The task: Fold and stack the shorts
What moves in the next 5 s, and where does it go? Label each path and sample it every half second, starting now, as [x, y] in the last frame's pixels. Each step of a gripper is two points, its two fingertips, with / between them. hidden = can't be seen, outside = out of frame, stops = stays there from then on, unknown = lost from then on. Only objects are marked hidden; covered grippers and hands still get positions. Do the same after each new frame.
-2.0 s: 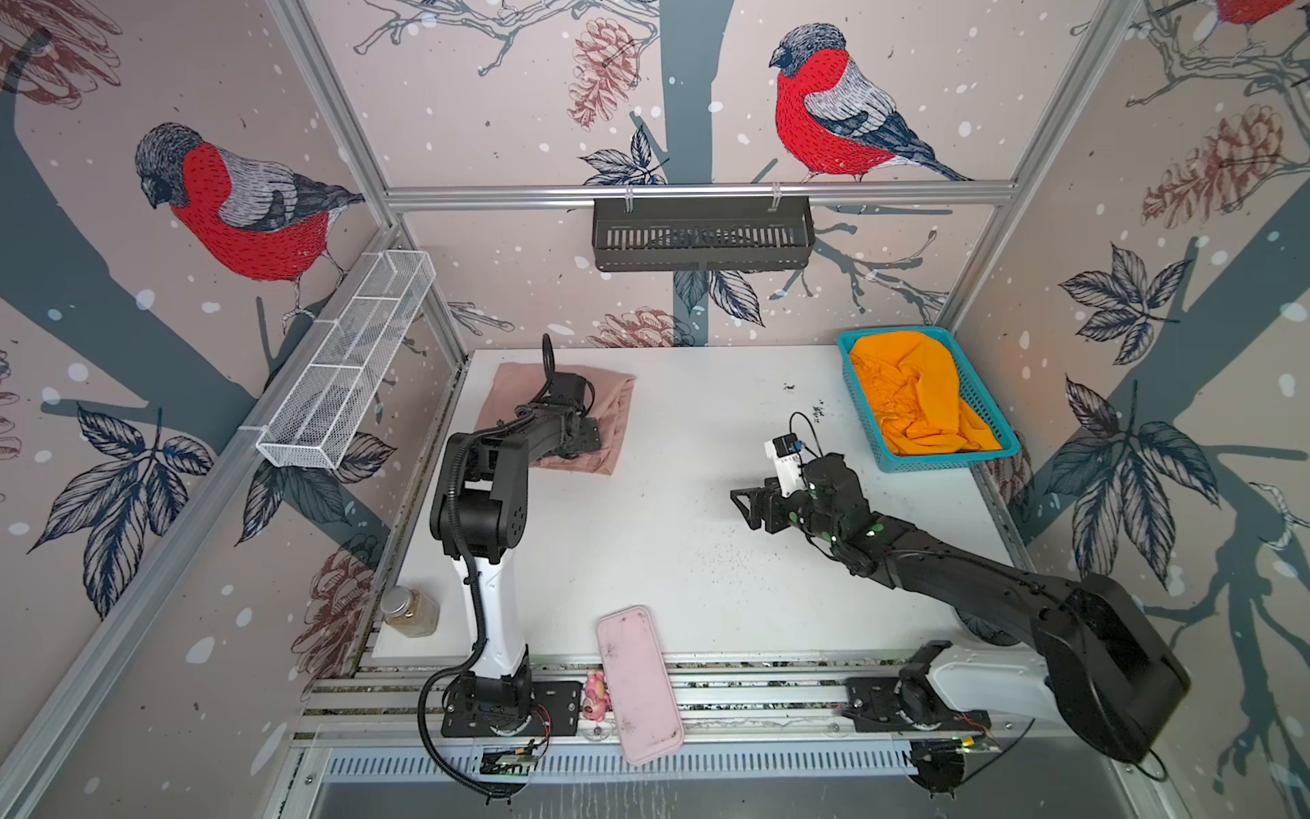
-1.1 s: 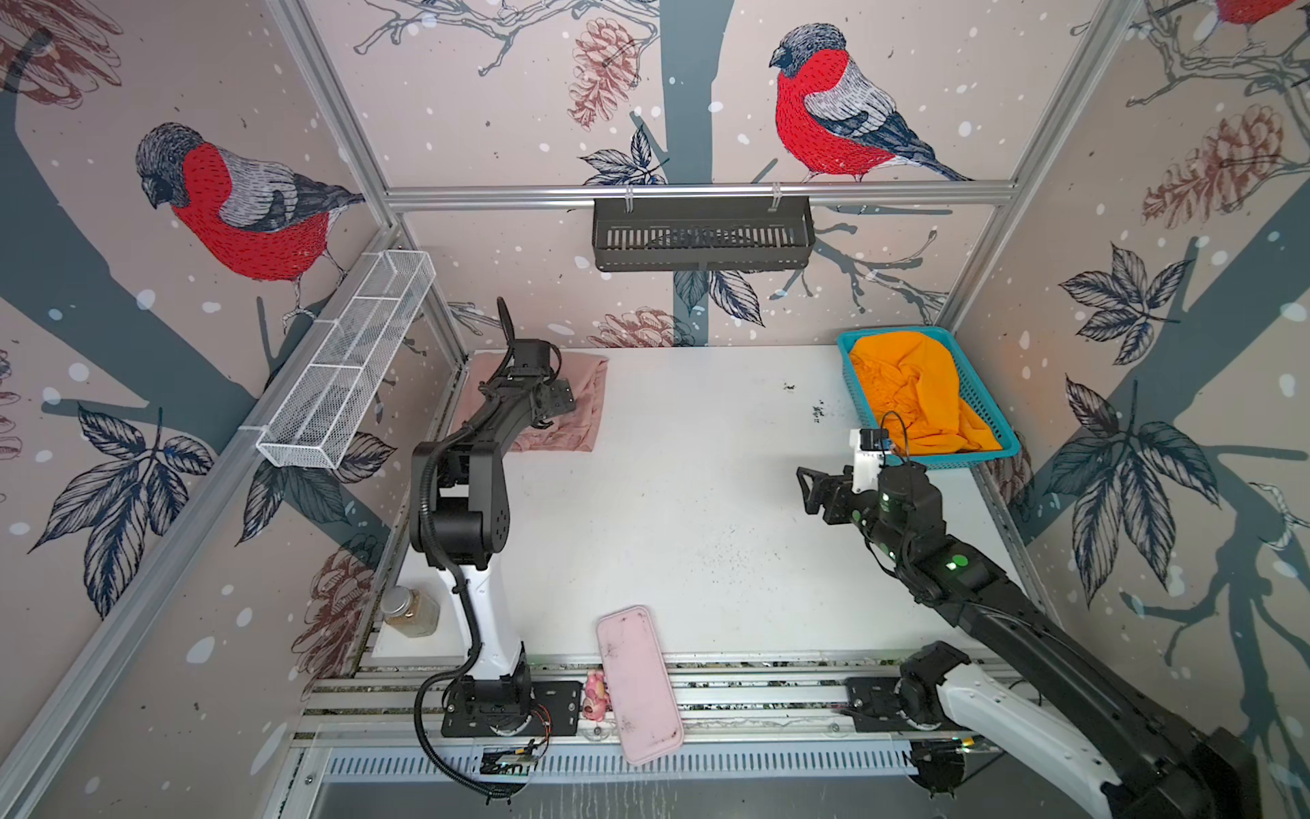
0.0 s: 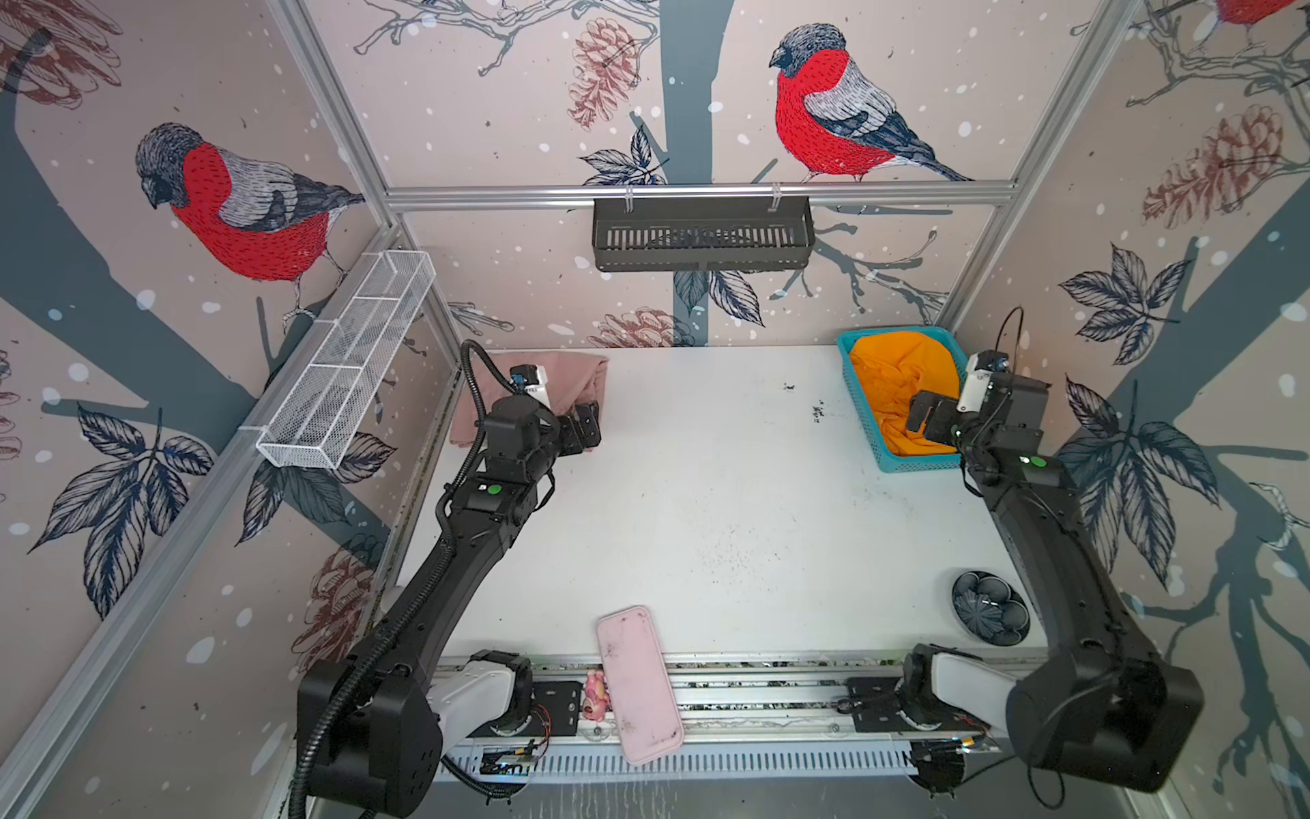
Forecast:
orange drawstring shorts: [917, 393] [917, 393] [917, 393] [914, 391] [903, 388] [838, 390] [724, 439] [708, 453] [706, 451] [698, 452] [687, 451]
robot's left gripper: [547, 413]/[595, 404] [536, 421]/[587, 415] [535, 418]/[586, 412] [534, 420]/[585, 413] [545, 420]/[594, 416] [548, 421]/[597, 416] [544, 420]/[594, 415] [586, 422]/[631, 424] [617, 423]/[663, 430] [561, 416]/[611, 414] [579, 419]/[627, 422]
robot's right gripper: [916, 400]/[971, 415] [926, 382]/[977, 399] [915, 389]/[958, 407] [920, 389]/[920, 389] [903, 351]/[904, 351] [847, 303]/[847, 303] [731, 348]/[731, 347] [702, 382]/[736, 367] [753, 444]/[775, 439] [629, 477]/[643, 458] [749, 444]/[781, 436]

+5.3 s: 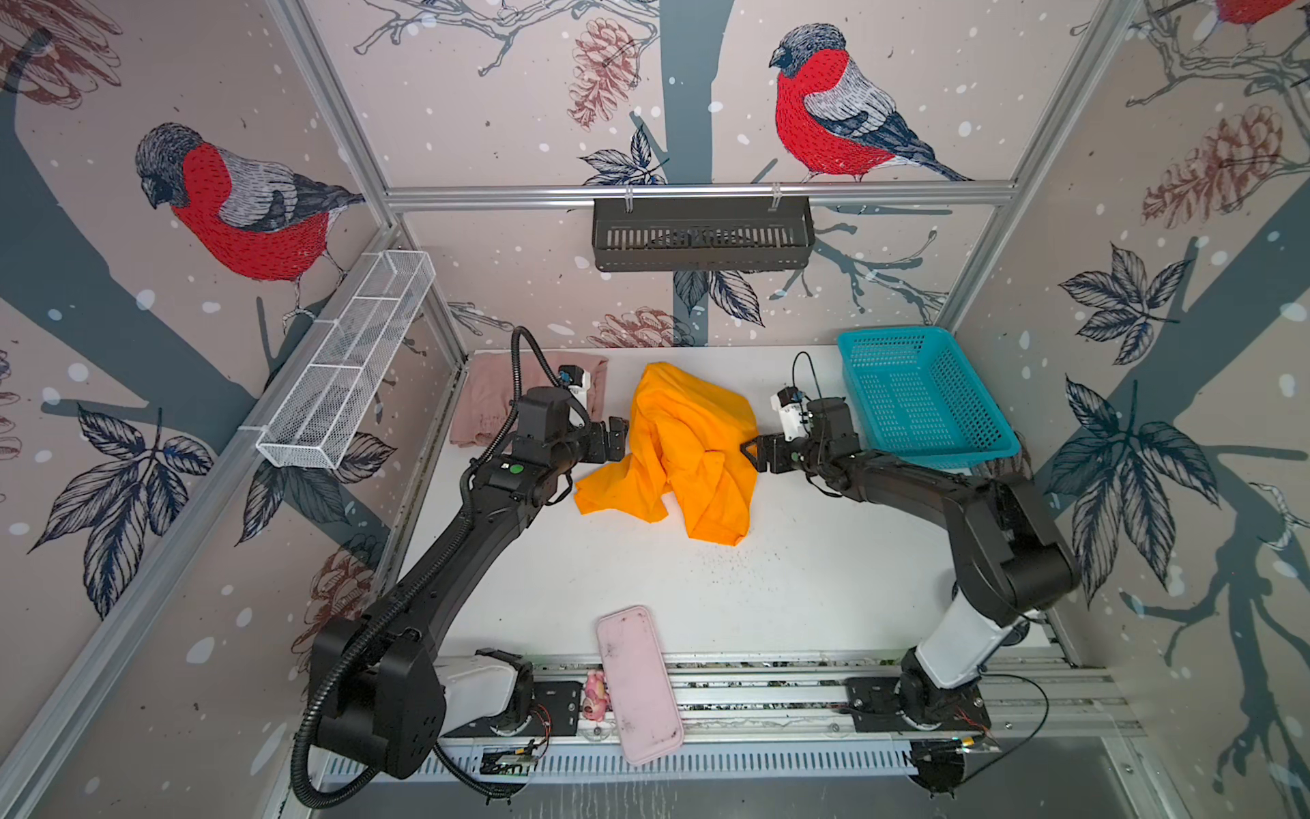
orange drawstring shorts: [680, 450] [718, 433] [729, 436] [723, 453] [717, 470] [714, 477] [713, 475] [711, 470] [714, 449] stops
robot's left gripper: [578, 421]/[627, 423] [577, 419]/[625, 422] [551, 422]/[603, 419] [585, 425]/[632, 429] [675, 409]/[707, 442] [692, 420]/[713, 449] [698, 421]/[699, 423] [693, 407]/[695, 410] [681, 374]/[684, 376] [659, 430]/[662, 432] [651, 444]/[654, 445]
robot's right gripper: [745, 445]/[773, 441] [773, 386]/[773, 386] [648, 418]/[655, 413] [694, 403]/[721, 386] [791, 437]/[819, 435] [803, 439]/[830, 439] [792, 427]/[823, 428] [770, 424]/[788, 423] [789, 385]/[790, 385] [757, 416]/[763, 414] [755, 437]/[781, 425]

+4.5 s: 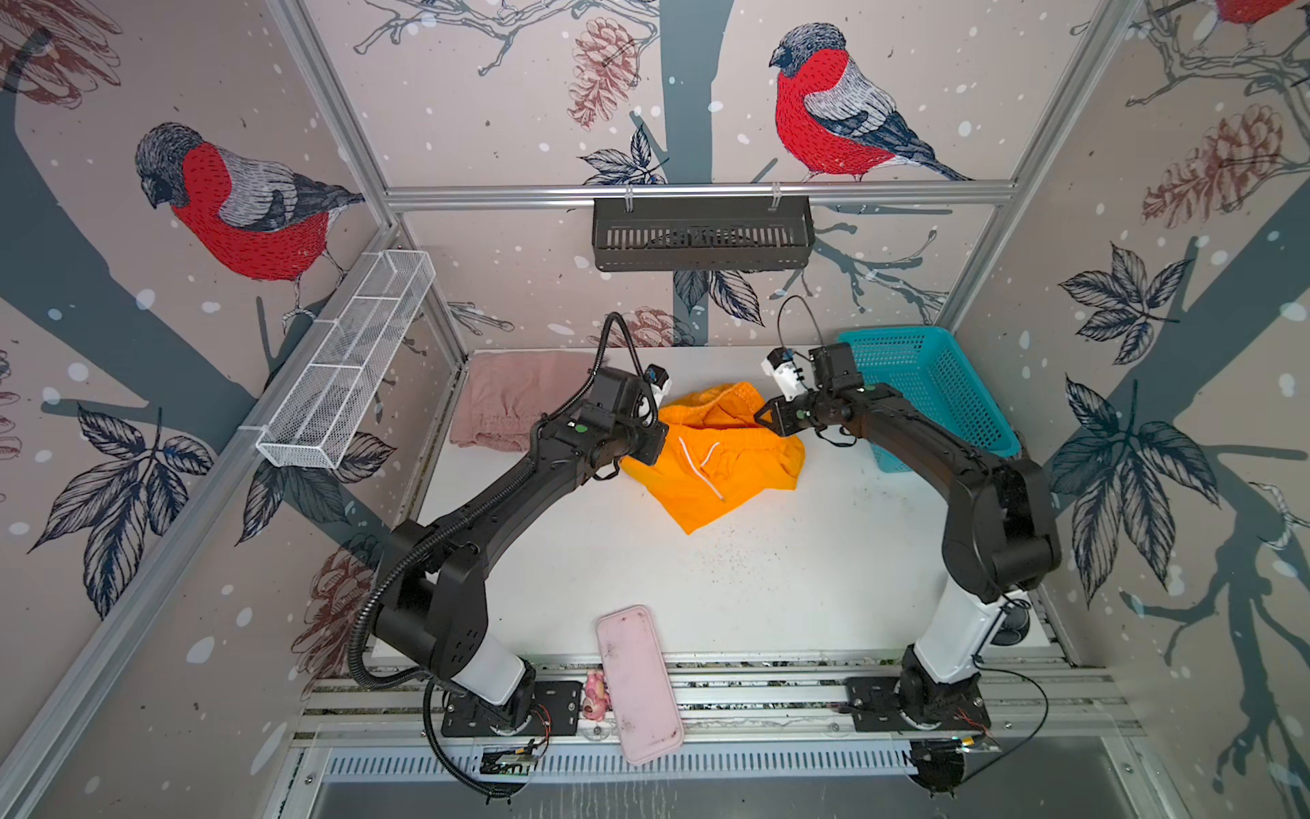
orange drawstring shorts: [714, 450] [711, 454] [708, 457] [707, 457] [706, 457] [706, 457] [705, 447] [701, 425] [697, 402] [702, 412] [706, 457]
robot's left gripper: [659, 430]/[662, 432] [651, 444]/[654, 445] [632, 439]/[660, 447] [626, 425]/[662, 434] [624, 421]/[652, 427] [642, 423]/[663, 428] [647, 421]/[663, 426] [653, 395]/[655, 395] [609, 318]/[612, 320] [577, 301]/[581, 303] [569, 302]/[573, 304]
robot's right gripper: [757, 416]/[763, 414] [755, 437]/[781, 425] [747, 453]/[767, 444] [755, 442]/[755, 442] [761, 437]/[762, 437] [765, 436]/[766, 435] [760, 435]/[761, 434] [768, 401]/[769, 400] [823, 323]/[824, 322] [834, 341]/[835, 340] [857, 367]/[858, 365]

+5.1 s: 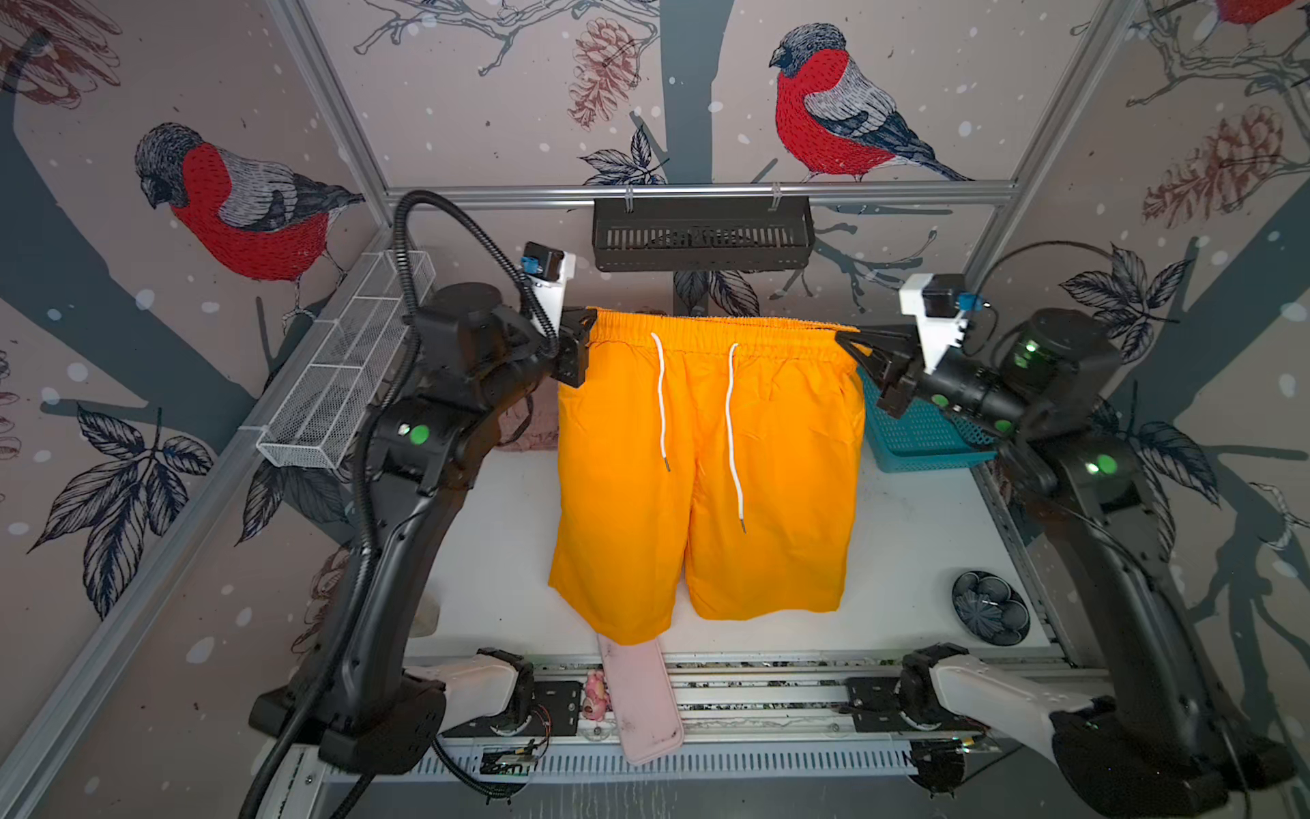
orange drawstring shorts: [706, 467] [702, 481] [708, 482] [714, 483] [718, 483] [718, 483] [738, 480] stops
robot's left gripper: [587, 310]/[591, 312] [616, 333]/[618, 334] [597, 313]/[638, 320] [597, 383]/[640, 390] [648, 479]/[689, 495] [692, 532]/[728, 556] [769, 522]/[807, 550] [641, 421]/[689, 431] [608, 375]/[648, 384] [629, 370]/[662, 380] [634, 387]/[653, 392]
robot's right gripper: [836, 348]/[837, 346] [779, 346]/[780, 345] [759, 335]/[774, 329] [759, 371]/[784, 367] [767, 451]/[797, 453] [740, 431]/[767, 433] [715, 393]/[740, 393] [743, 436]/[772, 432] [735, 540]/[763, 527] [751, 557]/[780, 551] [754, 554]/[778, 550]

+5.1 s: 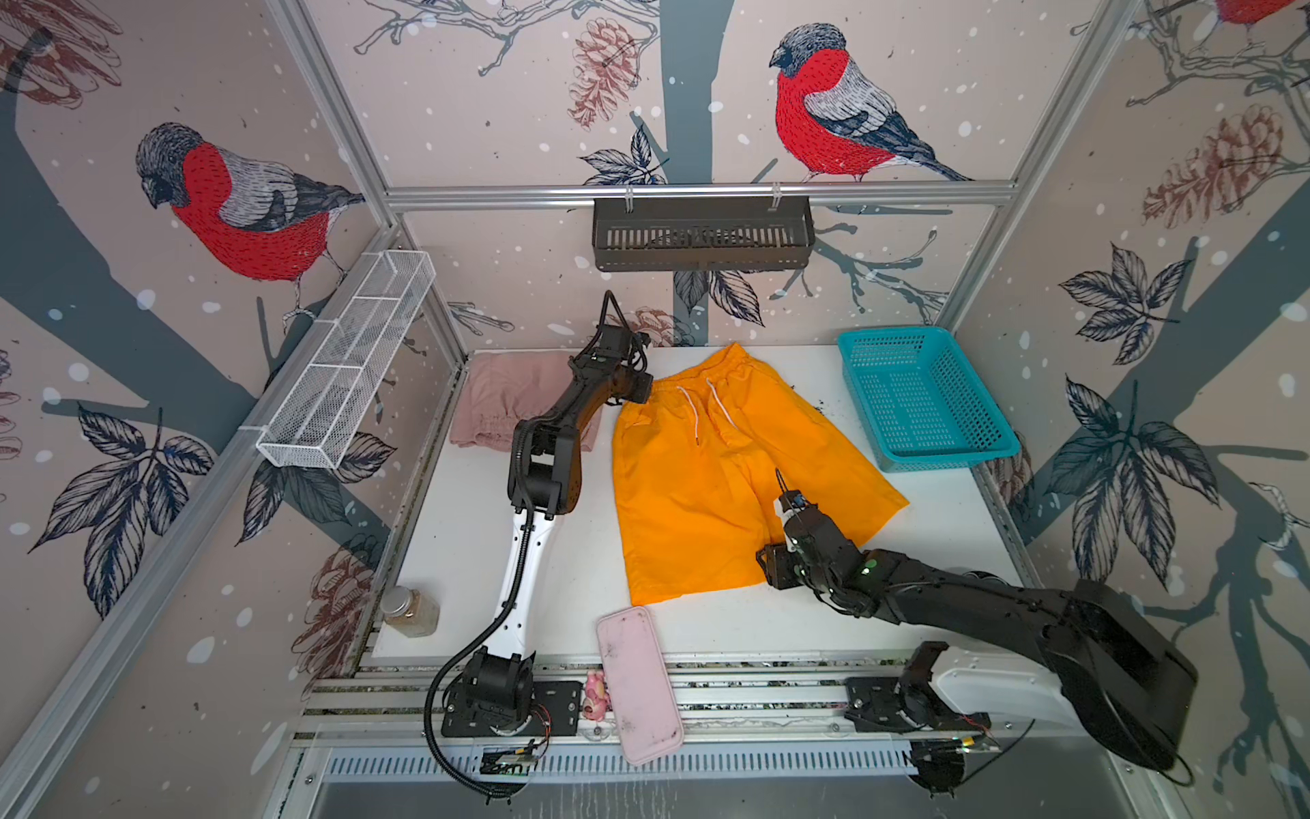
orange drawstring shorts: [737, 479] [727, 466] [701, 458] [694, 467] [694, 467] [694, 467] [692, 467] [694, 467] [705, 469] [718, 471] [720, 471]
robot's left gripper: [641, 388]/[649, 390] [624, 365]/[626, 365] [574, 382]/[577, 382] [525, 440]/[575, 434] [526, 449]/[574, 439] [552, 428]/[598, 421] [572, 400]/[615, 397] [548, 413]/[595, 406] [555, 431]/[600, 422] [556, 480]/[599, 464] [555, 489]/[596, 469]
robot's right gripper: [756, 554]/[777, 551] [768, 525]/[782, 524] [763, 487]/[784, 484] [768, 482]/[801, 478] [738, 592]/[766, 589] [753, 597]/[765, 597] [779, 553]/[807, 559] [737, 590]/[751, 589] [788, 580]/[788, 580] [827, 545]/[846, 555] [783, 593]/[805, 611]

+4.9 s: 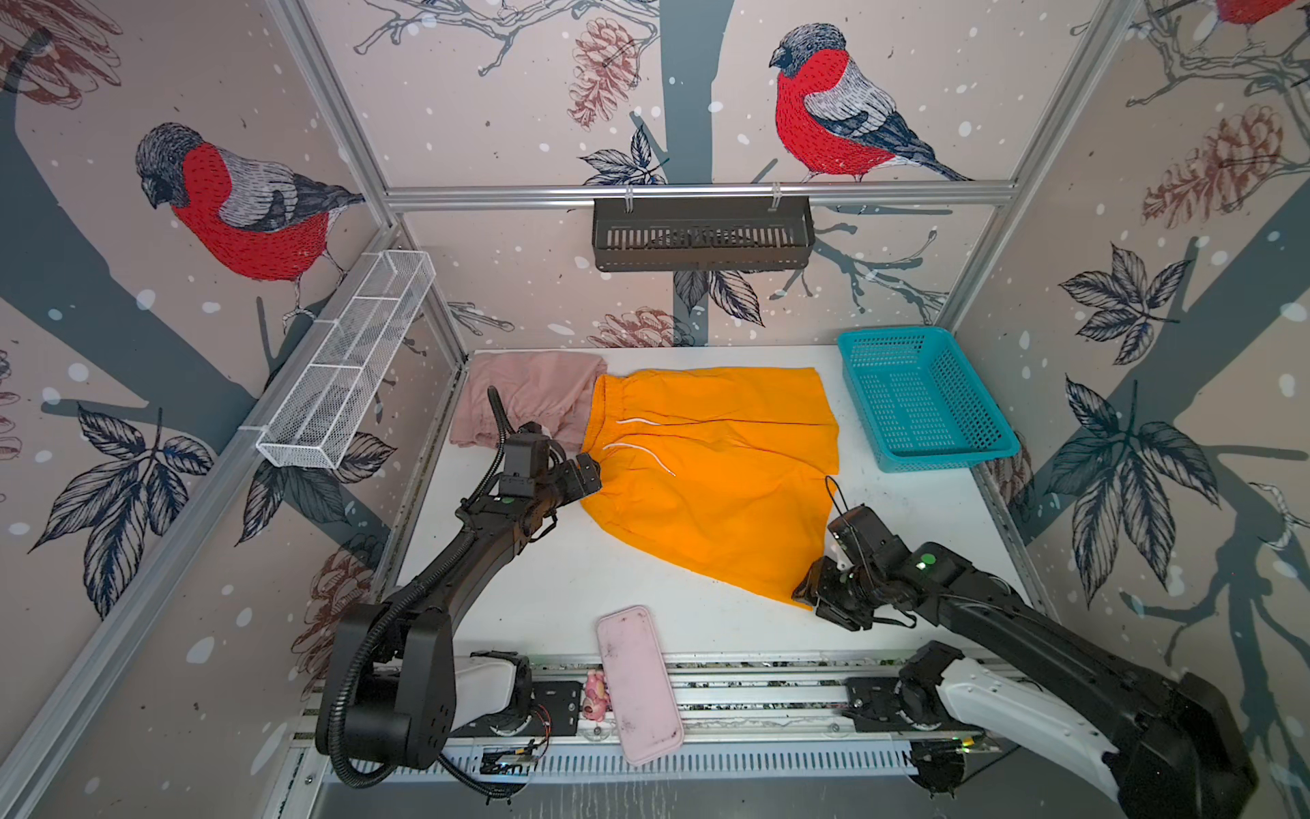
robot's left gripper: [555, 485]/[597, 466] [550, 492]/[591, 472] [554, 499]/[594, 479] [568, 502]/[597, 487] [573, 487]/[589, 481] [586, 487]/[595, 483] [583, 471]/[585, 470] [567, 477]/[569, 477] [563, 486]/[566, 486] [559, 484]/[561, 483] [562, 508]/[565, 507]
robot's right gripper: [791, 594]/[811, 609] [785, 588]/[806, 608] [798, 599]/[798, 599] [806, 594]/[806, 594] [817, 571]/[817, 571] [820, 574]/[820, 574] [849, 528]/[849, 528] [881, 497]/[881, 497] [864, 450]/[864, 450] [876, 443]/[876, 443] [850, 447]/[850, 447]

